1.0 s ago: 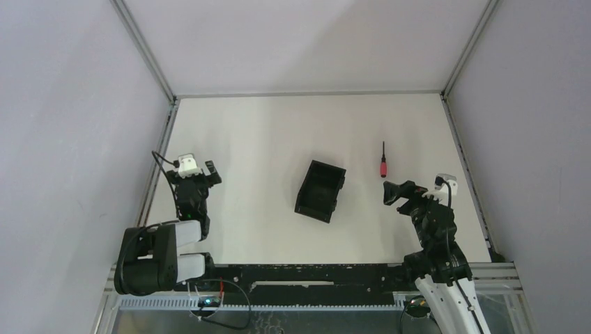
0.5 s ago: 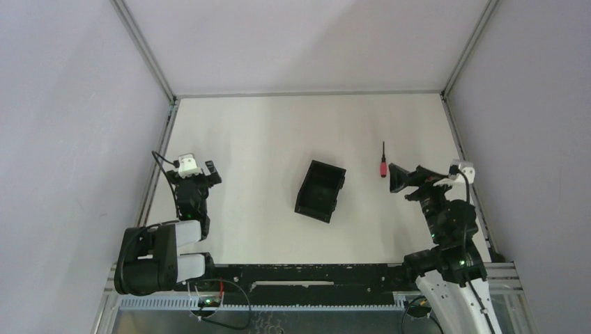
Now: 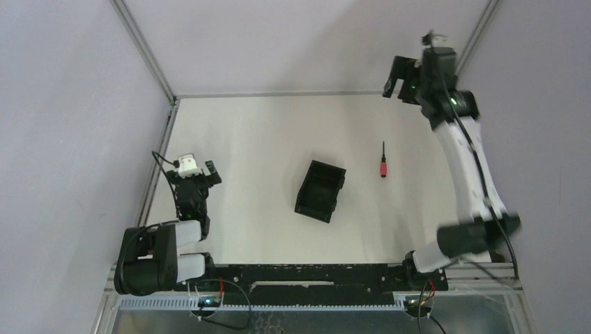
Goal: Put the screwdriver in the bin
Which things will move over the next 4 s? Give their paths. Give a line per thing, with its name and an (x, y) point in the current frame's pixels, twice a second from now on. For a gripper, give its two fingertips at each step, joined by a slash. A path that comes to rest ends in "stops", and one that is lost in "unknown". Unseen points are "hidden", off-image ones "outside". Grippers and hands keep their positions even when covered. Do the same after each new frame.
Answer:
red-handled screwdriver: (383, 163) (383, 163) (383, 160) (374, 153) (333, 179) (320, 194) (321, 200) stops
right gripper: (386, 96)/(421, 102) (378, 165)/(390, 166) (380, 161)/(387, 161) (370, 152)/(378, 151) (329, 178)/(338, 175) (314, 190)/(326, 188) (311, 181)/(338, 178) (339, 170)/(371, 167) (370, 195)/(402, 197)

